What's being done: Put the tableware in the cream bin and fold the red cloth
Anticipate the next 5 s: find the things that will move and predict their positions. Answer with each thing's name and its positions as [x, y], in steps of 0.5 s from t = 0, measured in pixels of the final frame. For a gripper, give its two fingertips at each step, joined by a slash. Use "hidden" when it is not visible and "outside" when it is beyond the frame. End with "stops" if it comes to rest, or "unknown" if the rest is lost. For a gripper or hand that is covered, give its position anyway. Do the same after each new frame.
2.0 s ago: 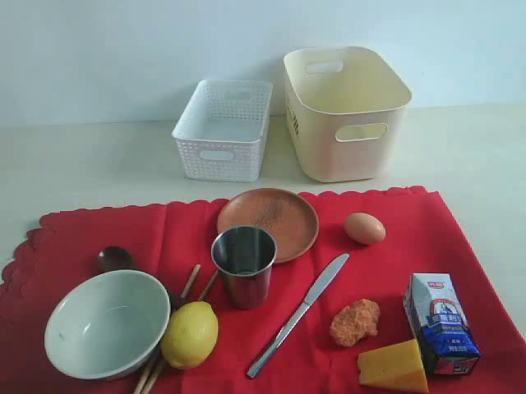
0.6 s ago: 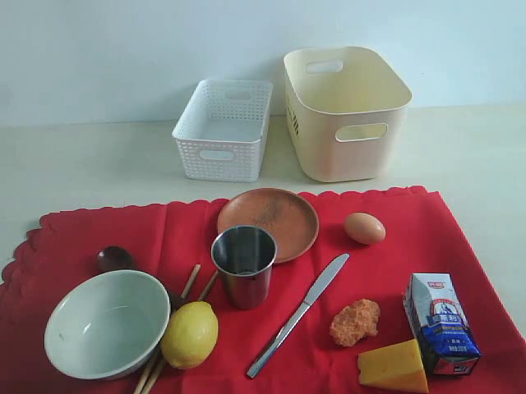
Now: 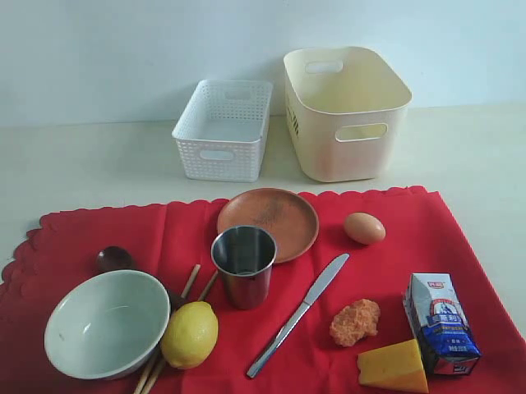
brown egg: [365, 228] [365, 228] [365, 228] [365, 228] hidden hidden hidden hidden [332, 97] [311, 84] [289, 71]
robot's right gripper: outside outside [521, 224]/outside [445, 258]/[501, 243] [404, 233]/[452, 214] [363, 214]/[398, 191] [355, 245]/[378, 229] [343, 211]/[367, 198] [307, 88]/[332, 78] [283, 78]/[306, 69] [274, 83]/[297, 77]

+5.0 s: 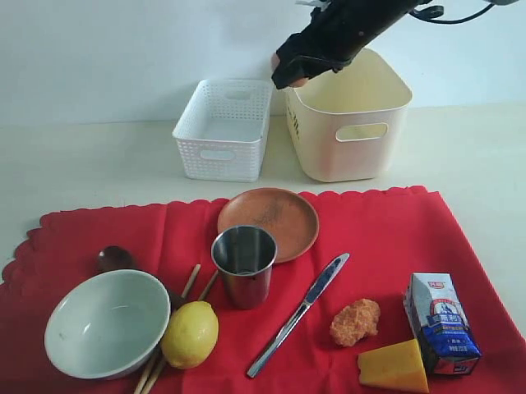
brown egg: [289, 71] [271, 86] [236, 112] [240, 135] [221, 137] [231, 128] [229, 127] [227, 127] [229, 123] [238, 128] [234, 130]
white perforated basket: [224, 131] [224, 131] [224, 131] [223, 131] [223, 133] [233, 139] [238, 141] [237, 139] [234, 136] stops
cream plastic bin: [346, 113] [346, 113] [346, 113] [347, 113] [350, 113] [355, 113] stops
robot's right gripper: [274, 83]/[297, 77] [261, 101]/[281, 92] [228, 126]/[244, 111] [231, 129]/[255, 106] [232, 146]/[252, 118] [248, 169]/[264, 140] [245, 149]/[262, 124] [236, 167]/[252, 138] [210, 164]/[234, 147] [207, 130]/[234, 116] [320, 162]/[353, 145]

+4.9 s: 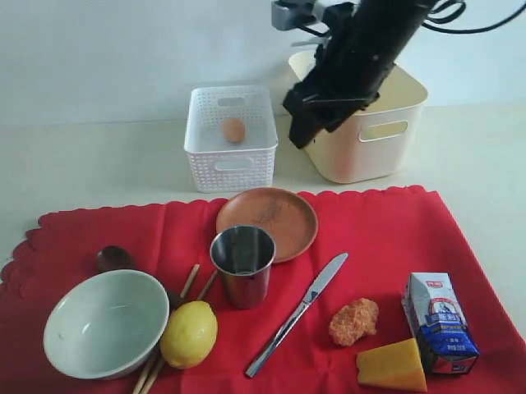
blue and white milk carton: [441, 324] [441, 324] [441, 324] [438, 327] [436, 329] [436, 329] [432, 287] [351, 161] [265, 114] [204, 116] [192, 95]
robot's right gripper: [284, 134]/[314, 121] [412, 298]/[461, 274] [408, 306]/[460, 286] [398, 322]/[450, 306] [401, 326]/[442, 314] [401, 326]/[441, 314] [400, 304]/[439, 290] [324, 141]/[360, 133] [234, 101]/[263, 99] [175, 118]/[209, 110] [170, 87]/[206, 86]

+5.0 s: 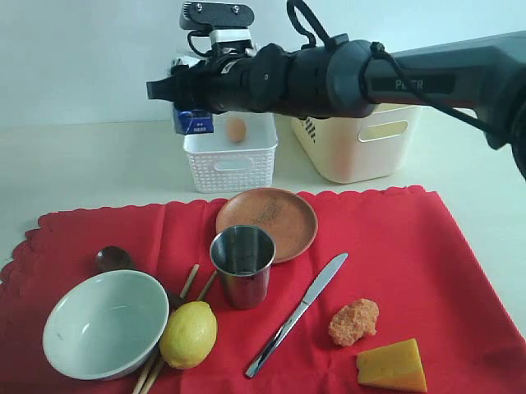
blue and white milk carton: [192, 95] [214, 94] [237, 131] [237, 136] [237, 140] [238, 144] stops
robot's right gripper: [170, 87]/[206, 86] [197, 82]/[233, 83] [220, 111]/[253, 109] [218, 112]/[259, 106] [221, 91]/[269, 75] [265, 83]/[323, 52] [234, 258]/[286, 215] [359, 281]/[409, 230] [378, 308]/[418, 258] [355, 327]/[368, 275] [344, 352]/[346, 299]

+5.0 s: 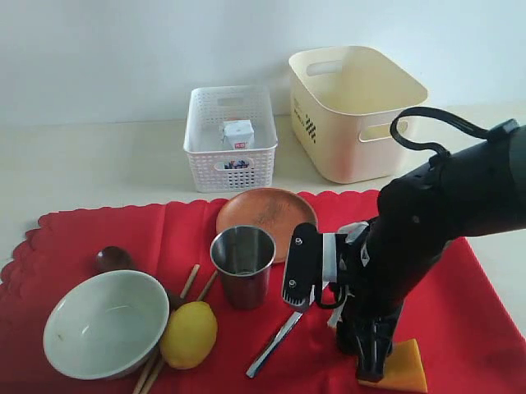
fried chicken nugget: [357, 323] [312, 224] [266, 151] [218, 130] [188, 115] [194, 116] [195, 132] [207, 152] [212, 158] stops
robot's right gripper: [345, 352]/[347, 298] [317, 272]/[327, 233] [204, 129]/[236, 112] [145, 110]/[177, 105] [166, 94]/[197, 95] [172, 104]/[201, 105] [169, 113]/[200, 113] [153, 99]/[196, 100] [159, 89]/[189, 84] [270, 92]/[285, 83] [380, 234]/[412, 202]

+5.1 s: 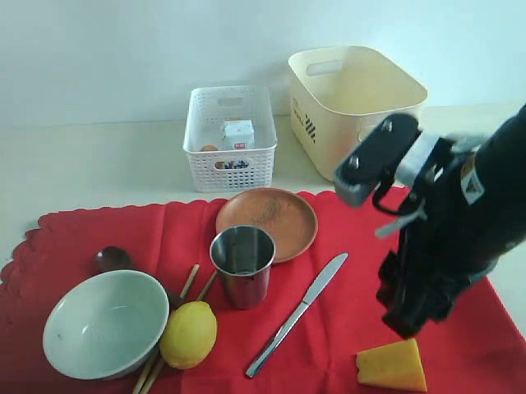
yellow cheese wedge: [394, 367] [394, 367] [394, 367] [397, 356] [324, 205] [274, 101] [252, 82] [246, 95] [225, 144] stops
robot's right gripper: [384, 298]/[415, 251] [406, 380]/[402, 318] [406, 390]/[398, 330] outside/[417, 360] [335, 248]/[345, 217] [270, 109]/[287, 94] [244, 94]/[258, 83] [245, 103]/[260, 93] [240, 99]/[268, 80] [269, 74]/[302, 66] [334, 162]/[368, 145]

